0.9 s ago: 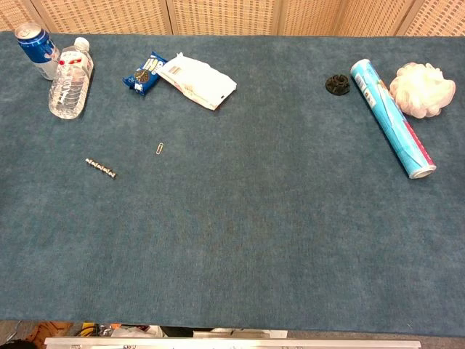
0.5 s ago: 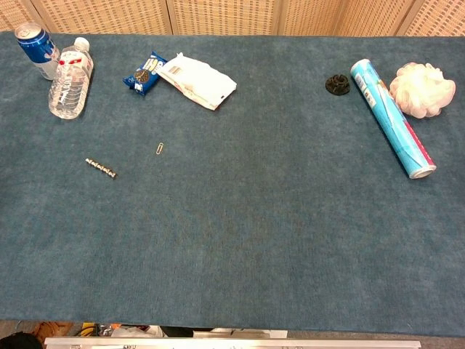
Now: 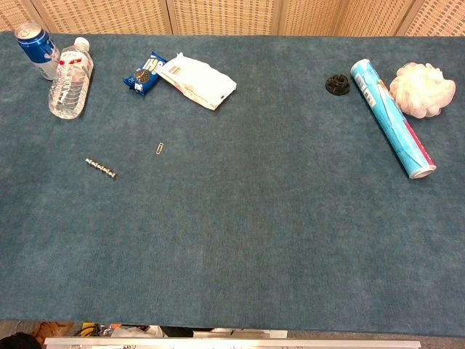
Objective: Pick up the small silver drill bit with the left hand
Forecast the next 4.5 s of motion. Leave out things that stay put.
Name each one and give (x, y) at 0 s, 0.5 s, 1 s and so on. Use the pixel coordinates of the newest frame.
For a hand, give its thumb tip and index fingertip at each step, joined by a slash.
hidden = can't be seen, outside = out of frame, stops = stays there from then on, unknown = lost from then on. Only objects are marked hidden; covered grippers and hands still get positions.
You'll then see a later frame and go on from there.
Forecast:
small silver drill bit: (101, 168) (101, 168) (101, 168) (101, 168) (101, 168) (101, 167) (100, 168) (103, 164) (103, 144) (103, 129)
left robot hand: outside (33, 151)/(50, 130) (65, 158)/(73, 146) (81, 162)/(85, 152) (87, 166)/(91, 157) (88, 168)/(91, 159) (88, 169)/(90, 160) (90, 166)/(88, 159) (95, 147)/(91, 139) (98, 132)/(93, 124)

